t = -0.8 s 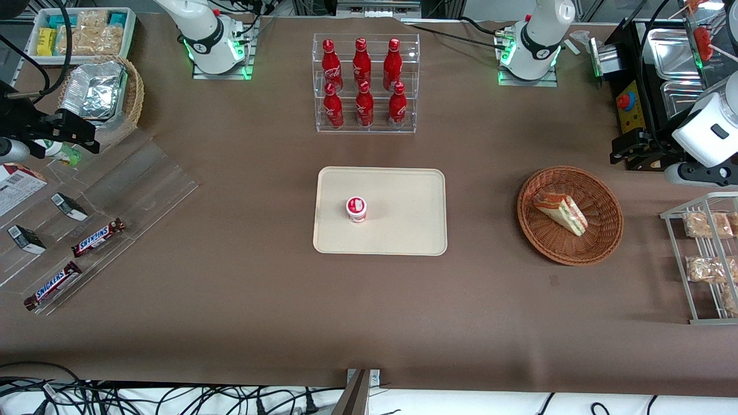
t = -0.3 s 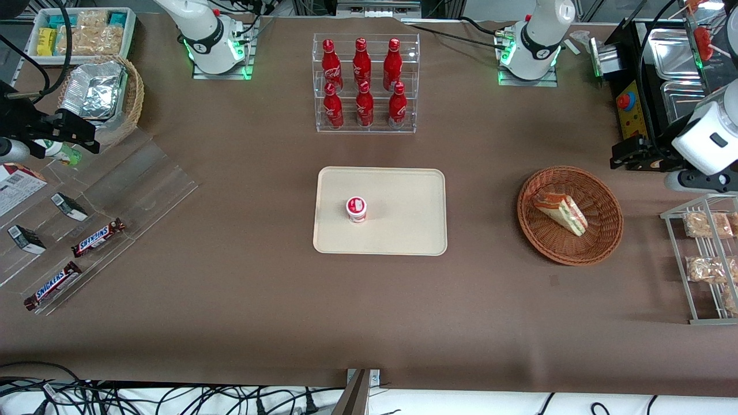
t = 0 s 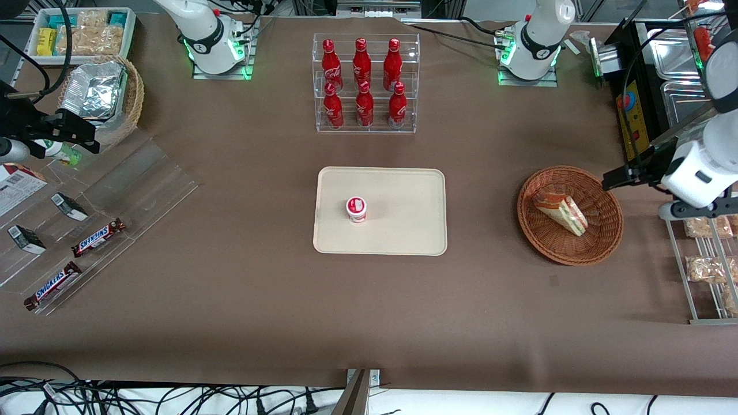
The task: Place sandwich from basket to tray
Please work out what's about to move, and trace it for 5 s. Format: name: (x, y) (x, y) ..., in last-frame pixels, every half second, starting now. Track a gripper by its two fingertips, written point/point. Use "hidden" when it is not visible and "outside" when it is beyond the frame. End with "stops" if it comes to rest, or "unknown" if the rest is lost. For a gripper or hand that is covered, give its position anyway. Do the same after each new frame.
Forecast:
wrapped triangular sandwich: (562, 213) (562, 213) (562, 213) (562, 213) (562, 213) (562, 213) (571, 215) (590, 212) (558, 206) (501, 195) (452, 194)
gripper: (605, 186)/(647, 182) (584, 211)/(617, 196) (567, 221)/(591, 201) (555, 218)/(576, 198) (551, 219)/(572, 199) (554, 215)/(565, 205) (564, 213)/(569, 209) (591, 202)/(597, 199) (558, 196)/(566, 195) (496, 178)/(504, 179) (446, 174)/(454, 176)

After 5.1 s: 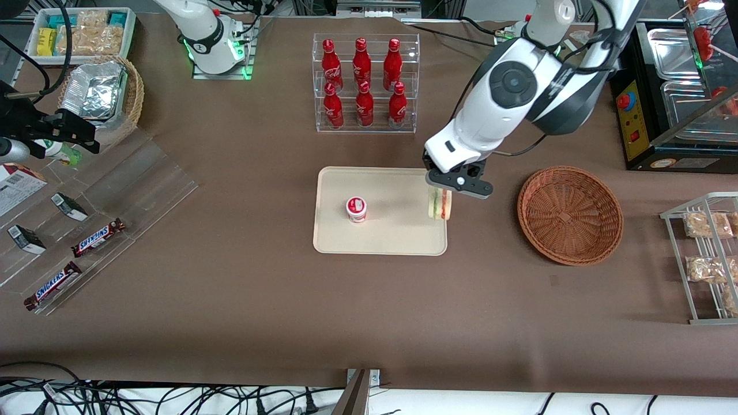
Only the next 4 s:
wrapped triangular sandwich: (439, 195) (430, 199) (422, 204) (414, 207) stops
gripper: (436, 177)/(444, 179) (419, 190)/(425, 191) (414, 197)/(421, 198) (410, 198)/(416, 199) (405, 199)/(424, 201) (406, 205)/(439, 207) (452, 214)/(490, 208) (498, 212)/(538, 200) (554, 189)/(599, 182)

